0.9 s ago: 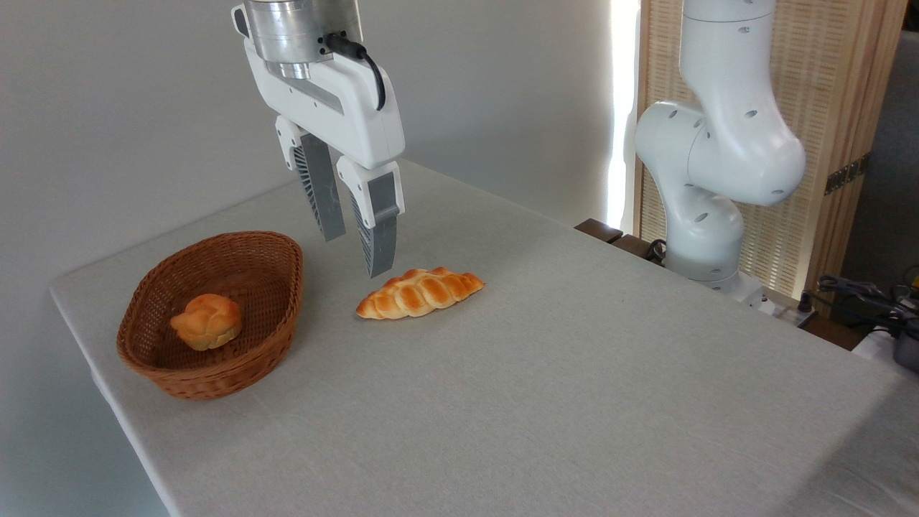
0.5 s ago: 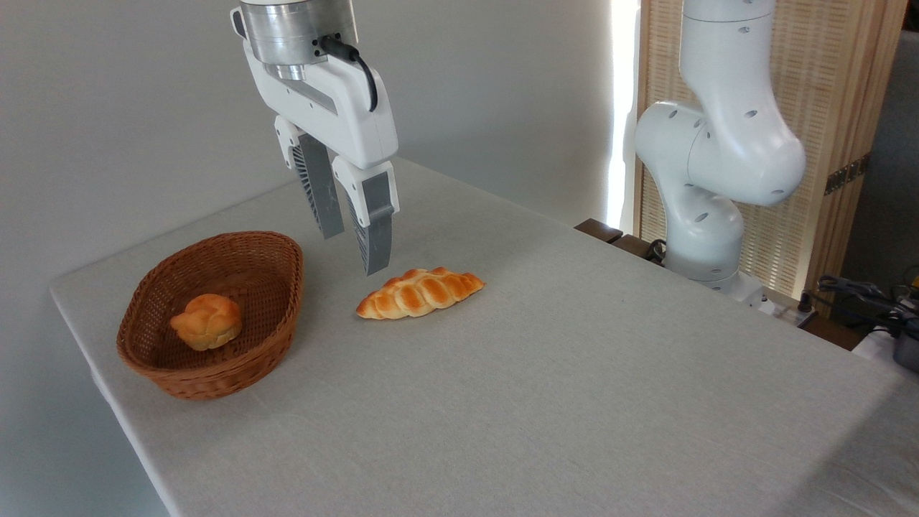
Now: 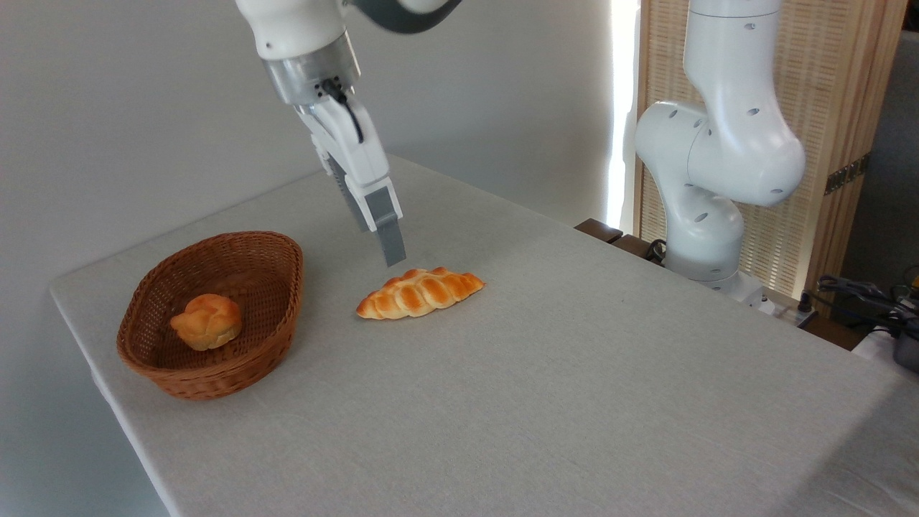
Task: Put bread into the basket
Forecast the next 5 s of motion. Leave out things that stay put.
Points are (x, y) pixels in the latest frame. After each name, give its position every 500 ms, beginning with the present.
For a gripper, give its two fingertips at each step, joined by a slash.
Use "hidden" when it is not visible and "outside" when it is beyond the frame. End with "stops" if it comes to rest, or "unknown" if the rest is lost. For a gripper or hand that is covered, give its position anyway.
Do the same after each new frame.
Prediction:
golden croissant: (419, 293) (419, 293) (419, 293) (419, 293) (342, 273) (265, 252) (220, 247) (224, 266) (228, 285) (230, 293) (230, 293)
robot gripper: (396, 261)/(368, 227) (404, 274)/(381, 246) (411, 287)/(393, 265) (418, 300)/(406, 284) (341, 279)/(333, 266) (263, 258)/(261, 247) (218, 247)/(218, 234) (222, 250)/(221, 229) (225, 253)/(224, 224) (269, 254)/(254, 220) (339, 253)/(302, 215)

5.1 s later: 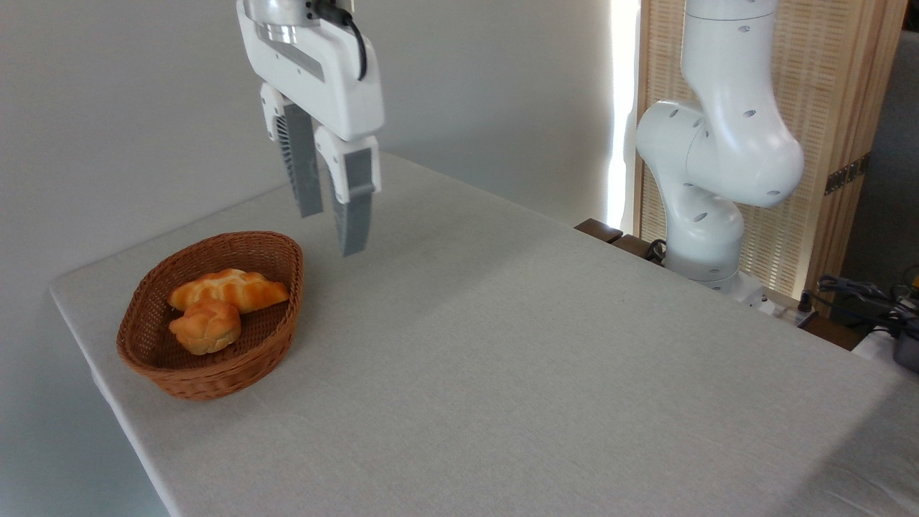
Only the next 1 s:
robot gripper: (353, 253)/(312, 214) (396, 266)/(347, 228) (396, 267)/(347, 231)

